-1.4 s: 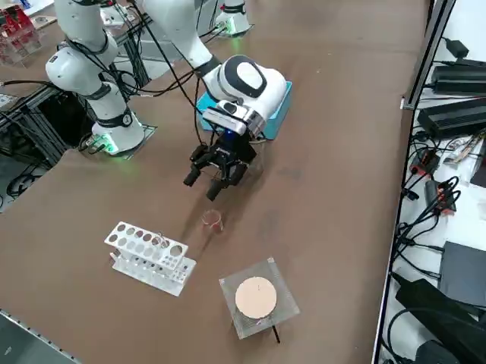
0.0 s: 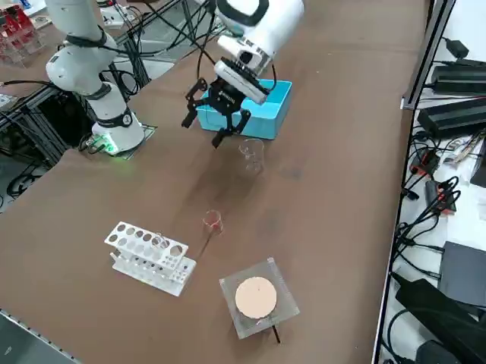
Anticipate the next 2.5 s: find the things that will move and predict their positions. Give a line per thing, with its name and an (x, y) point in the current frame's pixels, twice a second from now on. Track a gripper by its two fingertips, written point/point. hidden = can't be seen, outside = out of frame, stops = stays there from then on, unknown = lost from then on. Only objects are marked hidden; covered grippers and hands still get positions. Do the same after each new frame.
gripper: (183, 127)/(214, 146) (183, 104)/(213, 118) (184, 88)/(214, 88) (206, 77)/(227, 60) (229, 45)/(242, 28) (225, 61)/(238, 45)

